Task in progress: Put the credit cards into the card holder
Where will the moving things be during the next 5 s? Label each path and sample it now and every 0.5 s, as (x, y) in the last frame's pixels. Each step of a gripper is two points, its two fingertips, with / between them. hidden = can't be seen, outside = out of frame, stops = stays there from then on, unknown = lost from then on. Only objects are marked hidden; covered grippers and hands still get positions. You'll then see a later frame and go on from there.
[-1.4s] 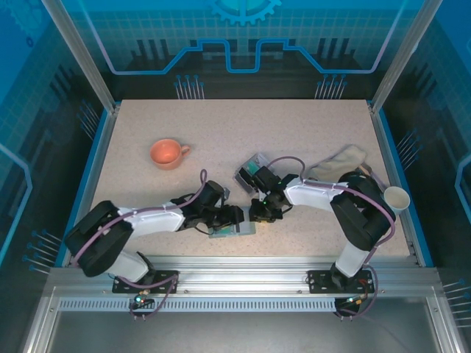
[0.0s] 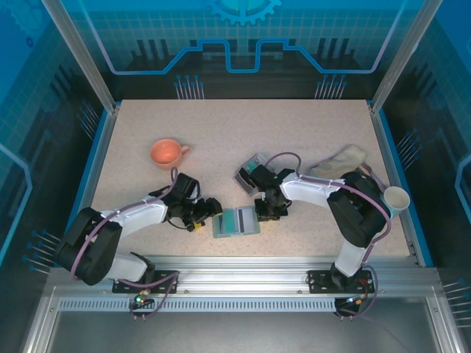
robot's left gripper: (205, 224)/(221, 214) (208, 223)/(220, 215) (213, 222)/(225, 214) (220, 210)/(227, 206) (209, 211)/(219, 206) (210, 213)/(217, 210) (213, 214)/(219, 212) (219, 210)/(220, 209) (219, 206)/(219, 206) (238, 207)/(238, 207) (244, 212)/(250, 211)

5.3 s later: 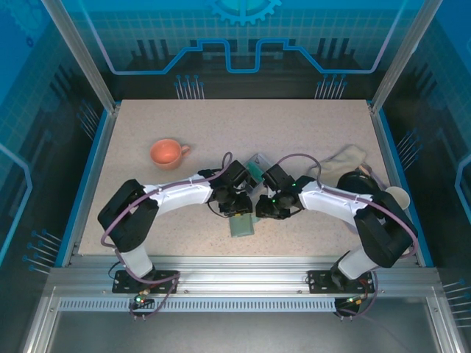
robot's left gripper: (242, 214)/(249, 213) (243, 213)/(249, 212) (231, 207)/(241, 205) (224, 222)/(234, 220) (229, 222)/(237, 221) (230, 222)/(238, 221) (230, 222)/(237, 221) (231, 222)/(237, 221) (230, 222)/(237, 221) (230, 222)/(237, 220) (222, 215)/(235, 213)
robot's right gripper: (259, 215)/(265, 215) (263, 214)/(263, 214) (262, 215)/(262, 215) (261, 215)/(261, 215) (253, 214)/(253, 214) (246, 217)/(246, 217) (244, 218)/(244, 218) (245, 219)/(245, 219) (244, 218)/(246, 219) (250, 212)/(263, 214) (255, 205)/(272, 206)

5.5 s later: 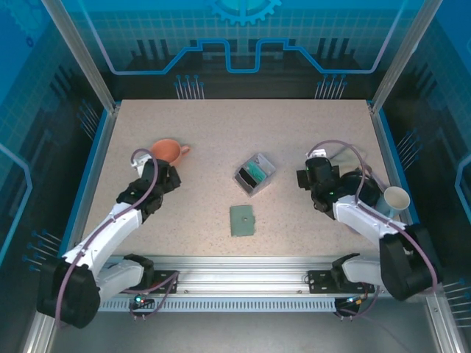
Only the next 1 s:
robot's left gripper: (144, 183)/(170, 173) (138, 178)/(164, 171) (149, 167)/(173, 164)

